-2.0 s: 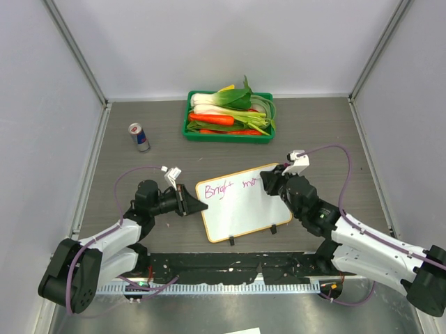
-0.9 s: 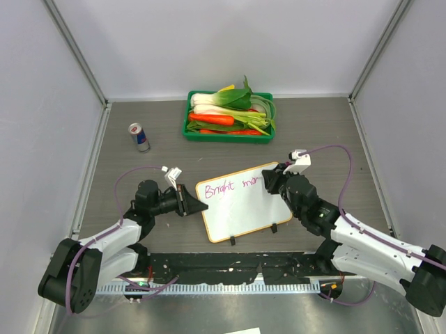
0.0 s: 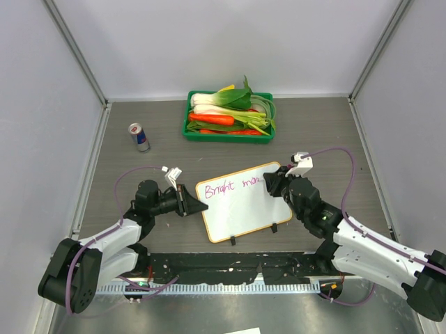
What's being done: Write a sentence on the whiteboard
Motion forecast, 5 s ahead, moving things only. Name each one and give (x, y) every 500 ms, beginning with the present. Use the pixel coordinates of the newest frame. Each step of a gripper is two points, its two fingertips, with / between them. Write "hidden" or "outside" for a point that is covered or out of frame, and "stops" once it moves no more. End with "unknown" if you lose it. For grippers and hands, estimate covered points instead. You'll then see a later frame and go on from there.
magenta marker: (278, 173) (277, 170) (279, 169) (280, 169) (281, 172) (281, 168) (280, 168) (283, 166) stops
robot's right gripper: (266, 174)/(269, 174) (266, 171)/(269, 171) (267, 168)/(270, 169) (268, 169)/(271, 169) (269, 174)/(272, 174) (270, 170)/(273, 170) (269, 170)/(272, 170) (273, 168)/(276, 169) (269, 165)/(272, 166) (268, 170)/(271, 170) (271, 171)/(275, 171)

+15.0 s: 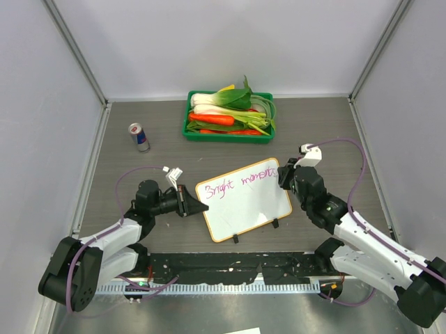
magenta marker: (290, 166) (295, 165) (295, 166) (291, 167) (285, 169) (269, 175) (258, 179) (255, 183) stops
robot's right gripper: (280, 169)/(283, 169) (279, 169)/(282, 169) (279, 168)/(282, 168) (274, 170)/(277, 170) (271, 172)/(274, 172) (263, 175)/(266, 175) (241, 188)/(244, 186) stops

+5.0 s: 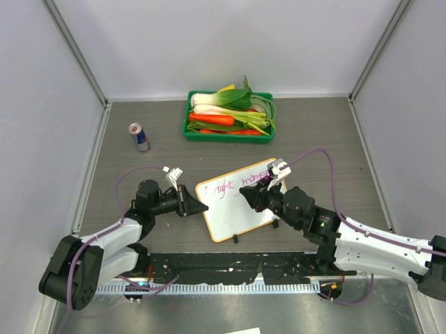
magenta marker: (254, 184) (254, 185) (254, 186) (254, 187) (254, 187) (254, 187) (247, 190) (236, 191) (233, 191) stops
robot's right gripper: (241, 189)/(244, 187) (240, 191)/(243, 189) (240, 191)/(243, 189) (241, 192)/(243, 190) (241, 191)/(244, 190) (241, 192)/(244, 190) (234, 196)/(237, 194) (225, 198)/(227, 196) (222, 197)/(224, 195) stops

